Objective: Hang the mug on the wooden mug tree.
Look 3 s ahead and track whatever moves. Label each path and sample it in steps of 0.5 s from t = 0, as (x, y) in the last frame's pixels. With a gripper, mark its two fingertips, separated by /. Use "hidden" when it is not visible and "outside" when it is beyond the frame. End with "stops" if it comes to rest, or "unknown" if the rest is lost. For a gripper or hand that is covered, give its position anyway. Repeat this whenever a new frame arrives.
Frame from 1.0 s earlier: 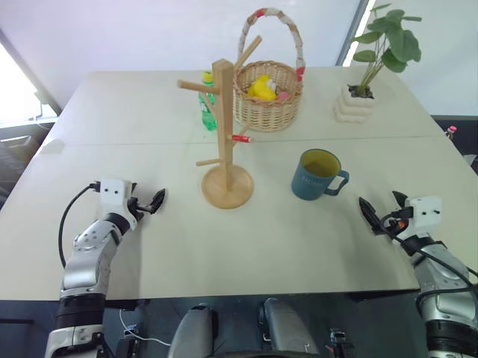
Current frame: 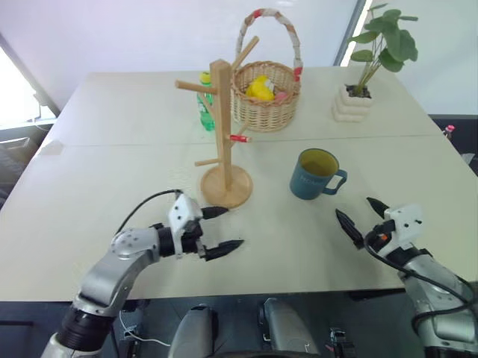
blue mug with yellow interior: (317, 174) (317, 174) (317, 174) (297, 176) (273, 179) (256, 169) (242, 165)
left gripper: (229, 210)/(244, 240) (244, 208)/(258, 241) (246, 206)/(261, 239) (232, 197)/(248, 229) (215, 186)/(232, 216) (195, 172)/(214, 200) (189, 167)/(209, 194)
right gripper: (335, 209)/(367, 198) (329, 190)/(361, 183) (326, 186)/(358, 181) (310, 173)/(327, 166) (290, 158)/(294, 151) (270, 142)/(273, 135) (255, 138)/(257, 132)

